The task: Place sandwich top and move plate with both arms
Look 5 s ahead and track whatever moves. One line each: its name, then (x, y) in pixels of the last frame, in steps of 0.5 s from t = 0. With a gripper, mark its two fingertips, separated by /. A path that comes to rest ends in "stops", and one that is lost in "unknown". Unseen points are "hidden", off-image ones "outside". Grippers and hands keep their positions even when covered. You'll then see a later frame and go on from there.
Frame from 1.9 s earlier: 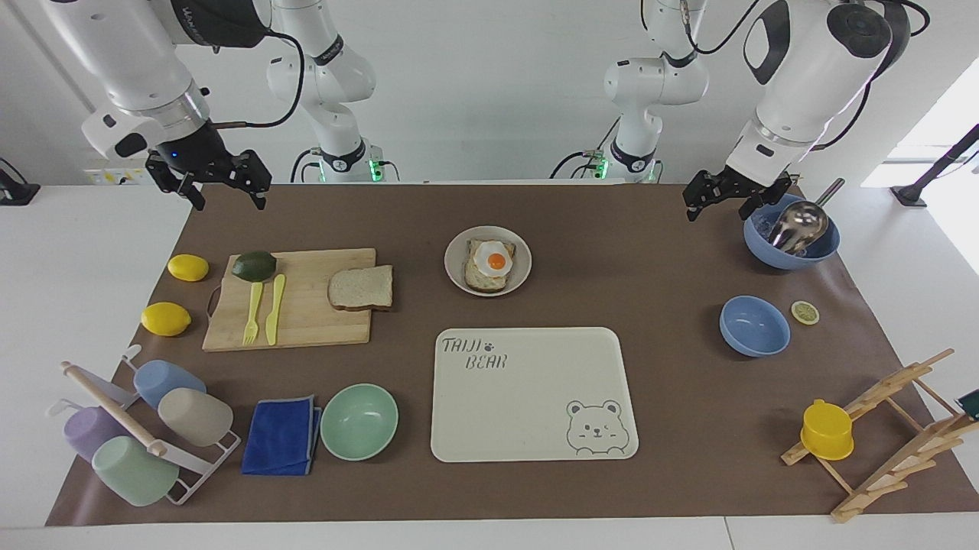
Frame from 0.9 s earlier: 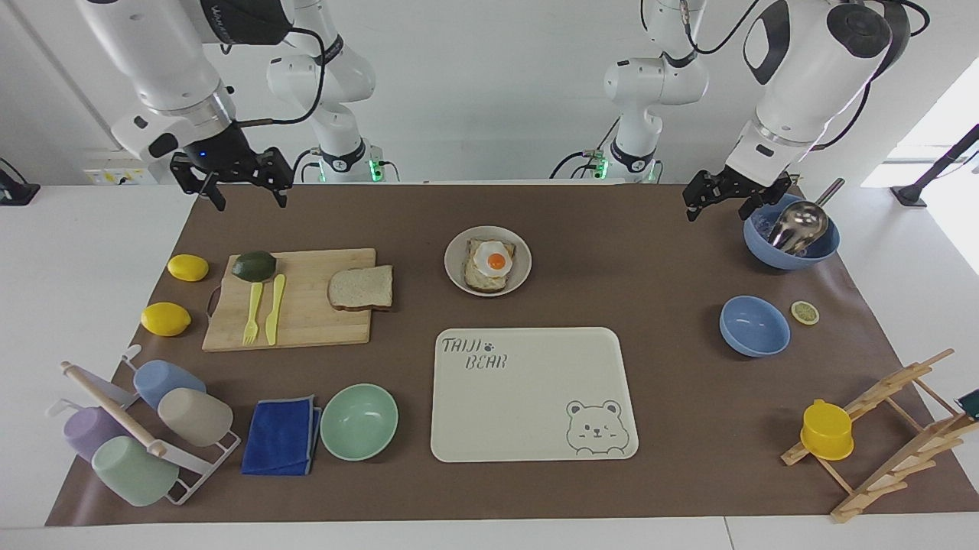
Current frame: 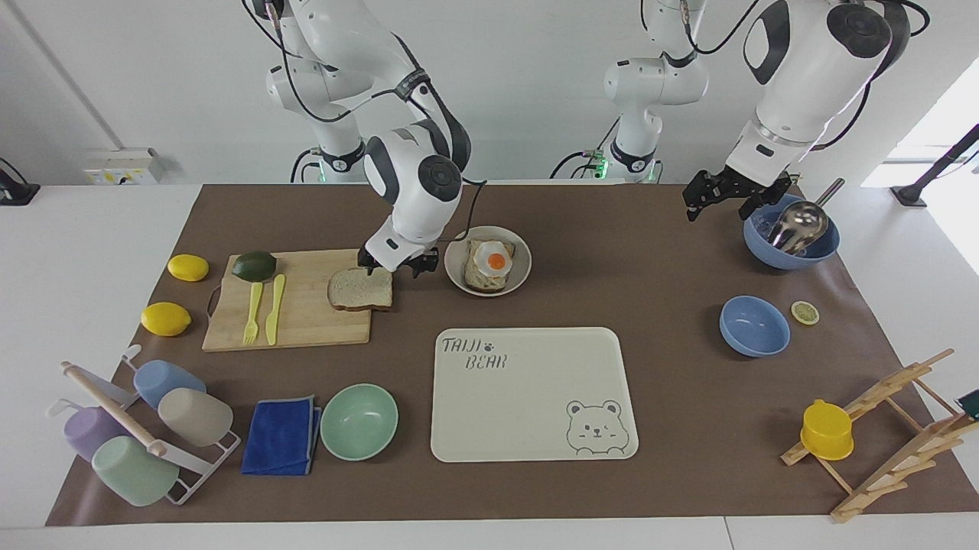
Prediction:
plain bread slice: (361, 287) (361, 287) (361, 287) (360, 288) (369, 286) (439, 264) (482, 254) stops
robot's left gripper: (694, 217)/(743, 214) (694, 217)/(743, 214) (694, 217)/(743, 214) (694, 217)/(743, 214) (694, 217)/(743, 214) (694, 217)/(743, 214) (694, 217)/(743, 214) (694, 217)/(743, 214) (694, 217)/(743, 214) (692, 216)/(740, 214) (649, 217)/(695, 218)
robot's right gripper: (370, 271)/(412, 274) (370, 283)/(408, 285) (369, 282)/(402, 284) (365, 281)/(391, 282) (381, 276)/(386, 277) (469, 236)/(473, 236) (490, 238)/(494, 238) (497, 240)/(505, 240) (483, 243)/(522, 243) (362, 222)/(412, 228) (271, 213)/(325, 216)

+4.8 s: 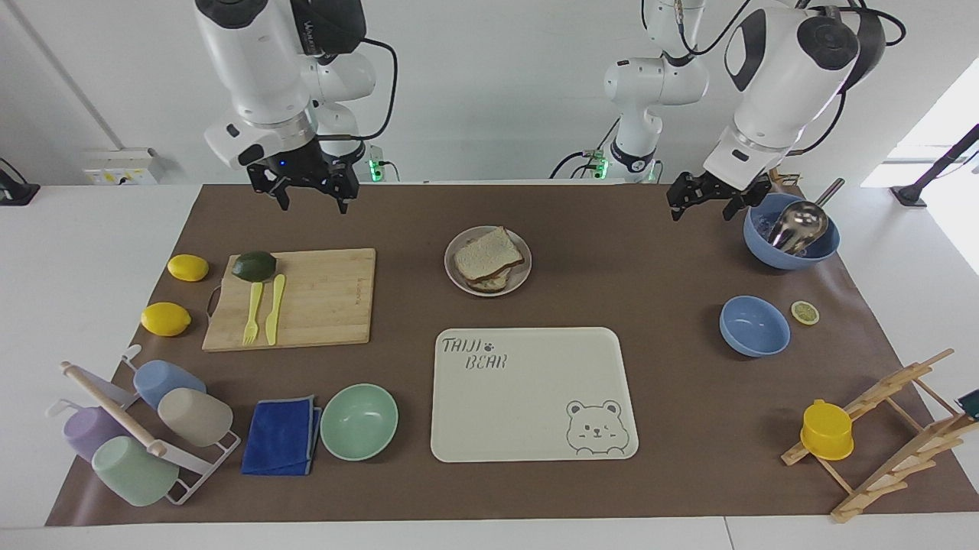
plain bread slice: (488, 255) (488, 255) (488, 255) (488, 255) (488, 255) (488, 255) (485, 253) (483, 252) (496, 267) (522, 320) (532, 373)
round beige plate: (488, 261) (488, 261) (488, 261) (488, 261) (488, 261) (488, 261) (487, 259) (486, 258) (502, 272) (529, 323) (541, 378)
bread slice with fried egg: (489, 264) (489, 264) (489, 264) (489, 264) (489, 264) (489, 264) (488, 262) (486, 262) (502, 277) (529, 329) (540, 381)
robot's left gripper: (675, 217)/(722, 216) (595, 220)/(637, 223) (543, 237)/(580, 241) (531, 250)/(566, 250) (520, 253)/(552, 251) (521, 252)/(538, 251) (521, 249)/(527, 249) (523, 250)/(524, 250) (543, 257)/(544, 257) (575, 302)/(577, 302) (588, 366)/(590, 365)
robot's right gripper: (285, 207)/(339, 211) (266, 228)/(320, 229) (236, 209)/(292, 210) (229, 209)/(283, 210) (217, 216)/(271, 215) stops

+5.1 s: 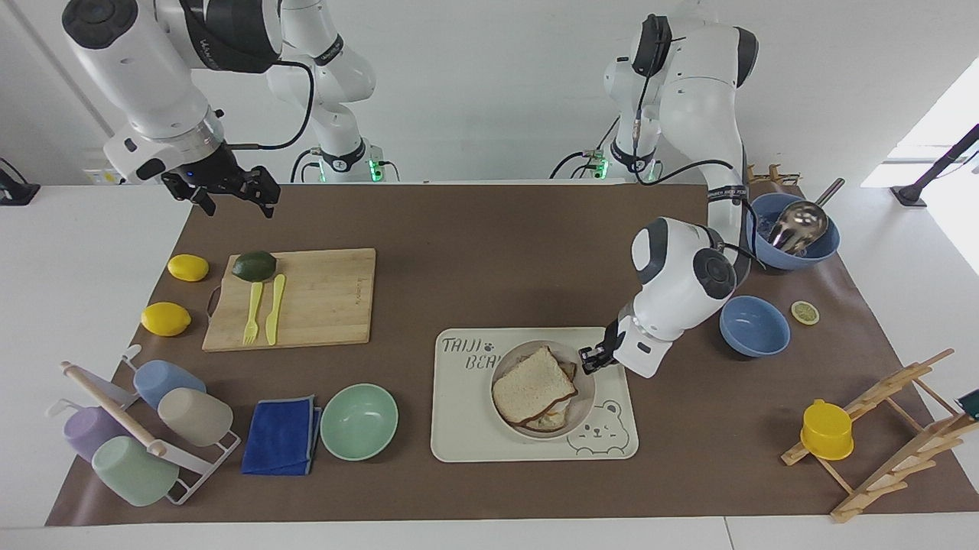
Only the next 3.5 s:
robot's left gripper: (589, 370)/(591, 370) (590, 373)/(592, 373) (586, 375)/(599, 373) (649, 362)/(688, 354) (711, 298)/(757, 289) (709, 225)/(757, 219) (698, 211)/(745, 208) (695, 205)/(743, 203)

